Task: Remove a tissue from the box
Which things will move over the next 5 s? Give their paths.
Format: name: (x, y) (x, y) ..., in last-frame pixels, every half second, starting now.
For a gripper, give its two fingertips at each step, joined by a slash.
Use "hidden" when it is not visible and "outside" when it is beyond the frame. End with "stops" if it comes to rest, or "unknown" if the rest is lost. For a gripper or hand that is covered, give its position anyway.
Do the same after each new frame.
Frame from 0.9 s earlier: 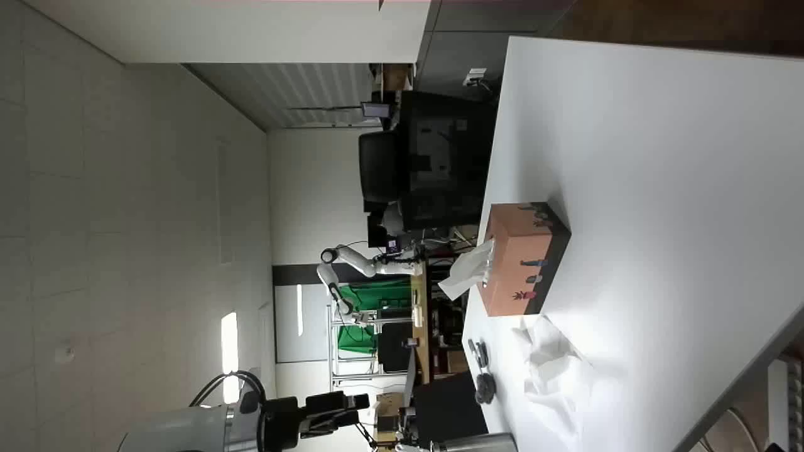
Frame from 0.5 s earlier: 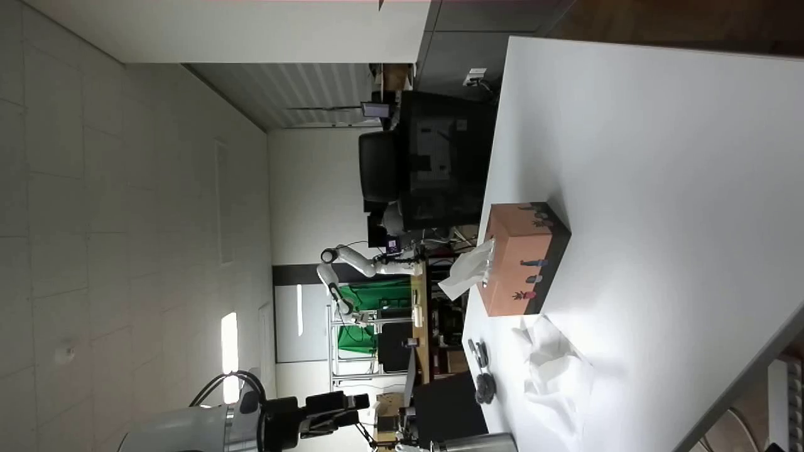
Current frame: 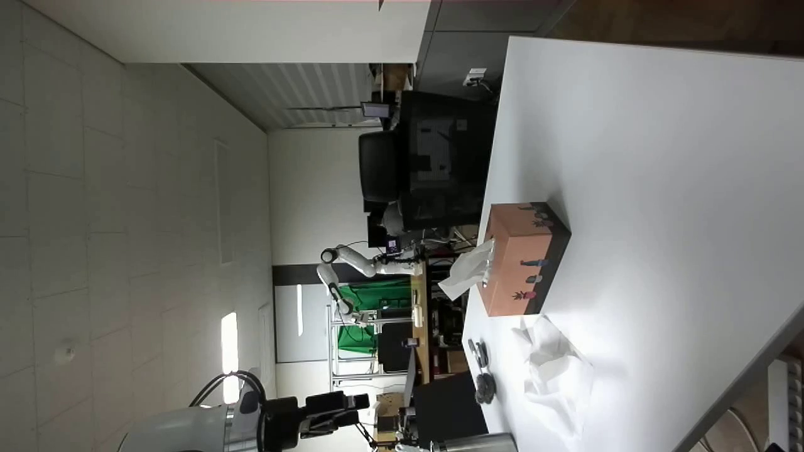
white tissue: (470, 269) (470, 269) (470, 269) (470, 269) (470, 269) (470, 269) (471, 267) (470, 268) (448, 275) (438, 322) (439, 365)
robot gripper: (368, 401)/(358, 417) (368, 401)/(358, 417) (372, 386)/(362, 402) (385, 338)/(377, 354) (417, 299)/(408, 308) (454, 282)/(439, 277) (480, 276)/(464, 266) (470, 277)/(466, 274) (433, 286)/(431, 285) (421, 336)/(419, 335) (421, 381)/(418, 381)

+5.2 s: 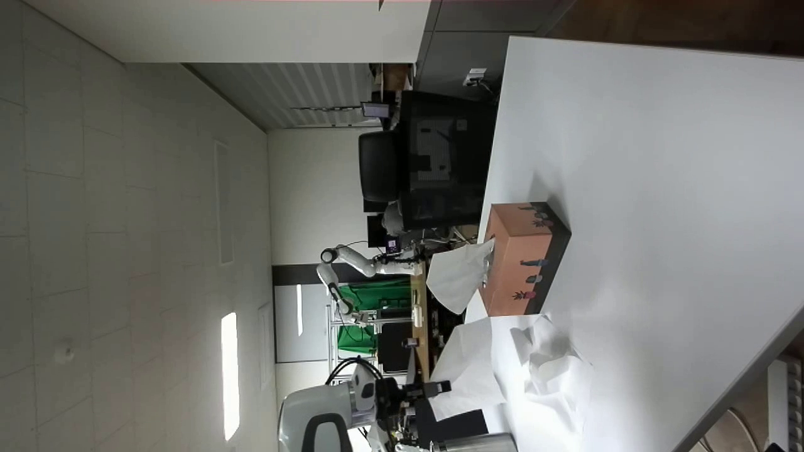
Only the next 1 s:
white tissue: (467, 372) (530, 374) (535, 374)
robot gripper: (450, 385)/(447, 385) (518, 394)/(514, 394) (525, 390)/(520, 390)

